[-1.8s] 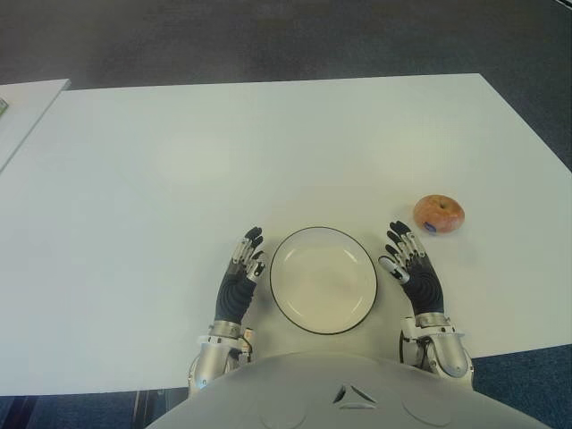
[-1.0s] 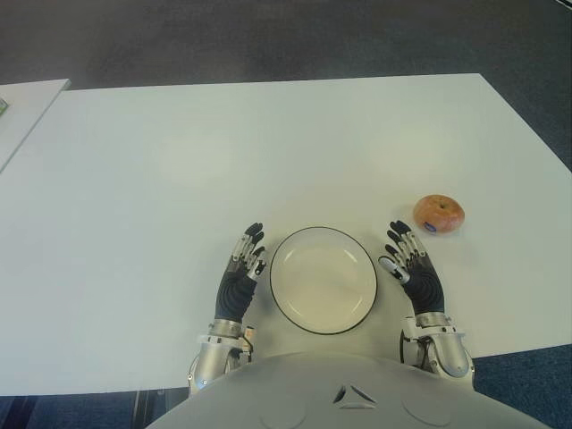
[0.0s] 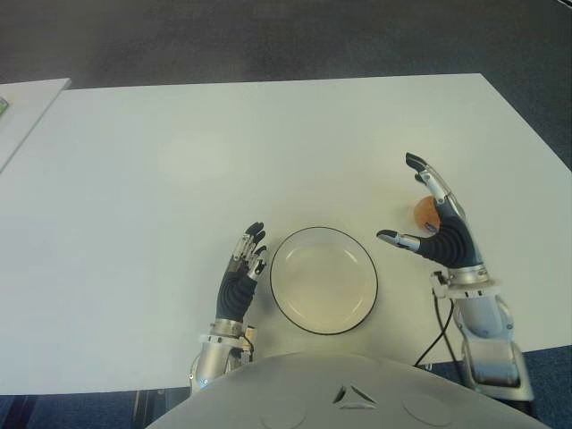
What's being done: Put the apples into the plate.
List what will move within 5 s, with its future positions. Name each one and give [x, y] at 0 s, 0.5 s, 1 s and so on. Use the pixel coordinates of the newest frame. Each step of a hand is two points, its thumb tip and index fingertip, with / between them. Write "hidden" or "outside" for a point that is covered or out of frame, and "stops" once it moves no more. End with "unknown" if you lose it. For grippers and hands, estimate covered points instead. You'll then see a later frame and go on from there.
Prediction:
red apple: [439, 214] [439, 214] [439, 214] [439, 214] [439, 214] [439, 214] [439, 214] [439, 213] [437, 212] [433, 203] [432, 197]
left robot hand: [265, 247]/[261, 223] [265, 248]/[261, 223] [263, 249]/[260, 225] [262, 250]/[259, 226] [261, 250]/[258, 227] [261, 250]/[259, 227] [262, 248]/[260, 225] [261, 248]/[260, 225] [259, 248]/[257, 225] [258, 250]/[256, 225] [252, 249]/[251, 225]
right robot hand: [377, 234]/[407, 154] [384, 220]/[404, 137] [409, 210]/[423, 143] [430, 204]/[439, 150] [435, 211]/[444, 162] [437, 218]/[446, 171] [430, 223]/[439, 179] [421, 224]/[430, 184] [414, 224]/[425, 183] [408, 214]/[422, 175] [405, 205]/[423, 168]

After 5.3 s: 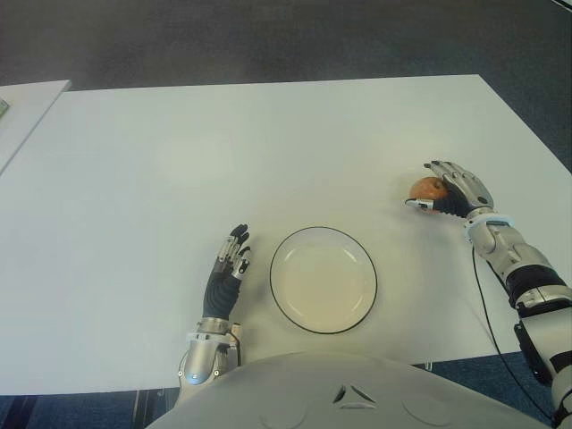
red apple: [433, 195] [436, 195] [438, 195] [438, 195] [444, 196] [445, 197] [440, 187] [416, 177] [380, 195] [343, 229] [324, 269]
right robot hand: [405, 202]/[425, 165] [408, 204]/[431, 177] [409, 204]/[433, 177] [410, 204]/[433, 177] [416, 203]/[439, 177] [417, 203]/[441, 177] [413, 197]/[434, 167] [392, 195]/[407, 157] [361, 222]/[365, 174] [330, 264]/[322, 208] [321, 313]/[299, 248]

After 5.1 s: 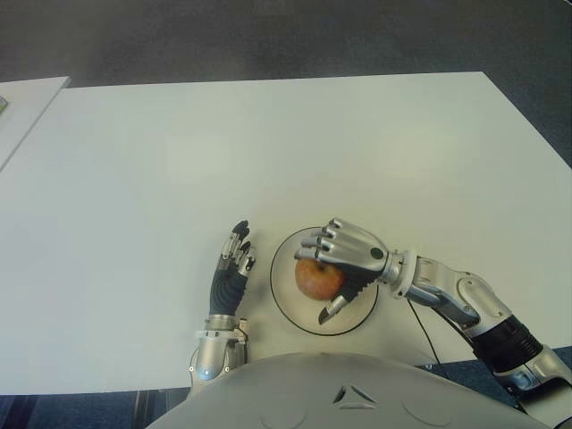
red apple: [321, 277] [331, 294] [332, 295] [331, 292] [330, 287] [330, 286] [330, 283] [329, 279] stops
right robot hand: [320, 323]/[296, 256] [334, 339]/[304, 277] [336, 339]/[306, 277] [334, 337]/[304, 275] [333, 332]/[303, 271] [334, 329]/[305, 270] [332, 326]/[304, 267] [330, 322]/[304, 264] [330, 320]/[304, 262] [331, 319]/[303, 260] [331, 317]/[296, 255]

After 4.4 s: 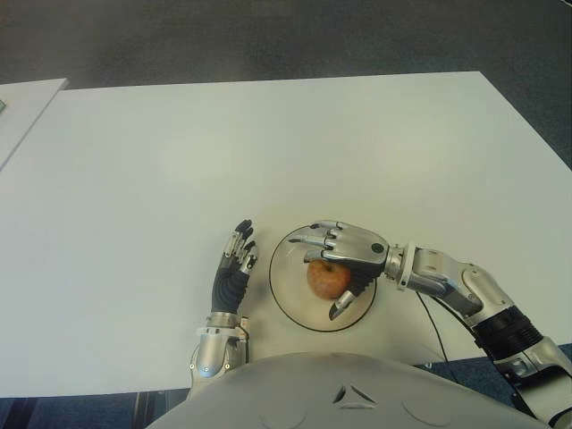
red apple: [331, 277] [332, 277] [333, 276] [333, 276] [333, 276] [333, 276] [333, 276] [333, 277] [347, 276] [351, 280] [351, 284]
right robot hand: [331, 319]/[305, 261] [331, 318]/[297, 256] [332, 316]/[290, 250] [332, 316]/[290, 250] [332, 315]/[290, 249] [332, 315]/[290, 249] [332, 315]/[290, 249] [329, 313]/[288, 249] [331, 305]/[290, 242] [332, 298]/[291, 234] [333, 291]/[291, 227]

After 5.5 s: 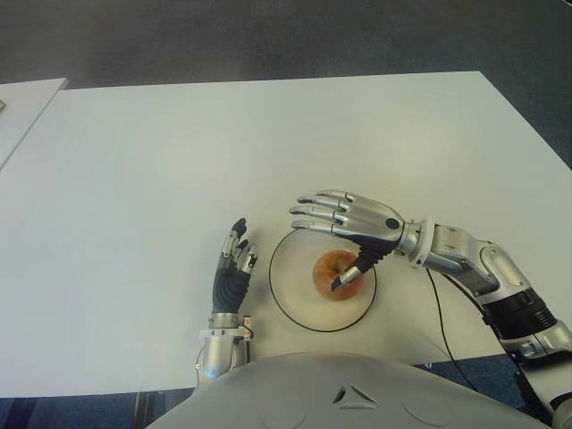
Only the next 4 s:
left robot hand: [254, 245]/[245, 218] [249, 242]/[240, 217] [247, 243]/[239, 217] [238, 243]/[229, 216] [232, 240]/[223, 217] [233, 244]/[226, 220] [235, 248]/[229, 223] [235, 250]/[230, 227] [239, 251]/[234, 226]
right robot hand: [333, 290]/[291, 225] [333, 230]/[323, 174] [377, 194]/[373, 157] [437, 194]/[423, 175] [443, 206]/[422, 190] [428, 221]/[417, 199] [414, 237]/[412, 209] [410, 238]/[410, 210] [406, 241]/[409, 211]

